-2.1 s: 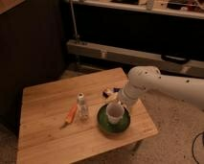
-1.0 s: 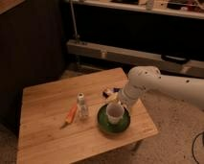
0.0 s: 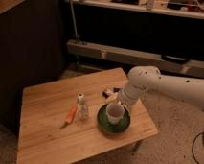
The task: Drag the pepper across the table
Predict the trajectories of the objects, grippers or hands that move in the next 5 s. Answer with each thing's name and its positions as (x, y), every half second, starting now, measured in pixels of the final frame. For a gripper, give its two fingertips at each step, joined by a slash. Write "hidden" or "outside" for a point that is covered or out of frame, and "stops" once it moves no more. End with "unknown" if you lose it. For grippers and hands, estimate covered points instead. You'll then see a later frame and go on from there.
robot's right gripper: (107, 102)/(128, 111) (107, 99)/(129, 107) (95, 89)/(121, 96) (77, 91)/(104, 94) (70, 102)/(95, 103) (69, 104)/(93, 105) (67, 105)/(92, 105) (55, 116)/(81, 115) (54, 118)/(79, 117) (51, 116)/(75, 117) (55, 113)/(77, 115)

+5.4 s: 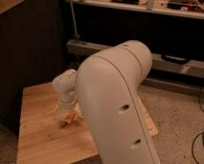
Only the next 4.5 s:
orange-red pepper: (71, 115) (71, 115) (71, 115) (71, 115) (71, 115) (70, 115) (69, 116) (67, 120) (68, 126) (69, 137)
robot's right gripper: (56, 113)/(78, 115) (59, 112)/(80, 114) (59, 113)/(80, 116) (57, 116)/(78, 118) (57, 116)/(77, 118) (62, 117)/(73, 118) (64, 118)/(70, 118) (64, 120)/(71, 120) (63, 128)/(70, 128) (66, 135)/(74, 134)

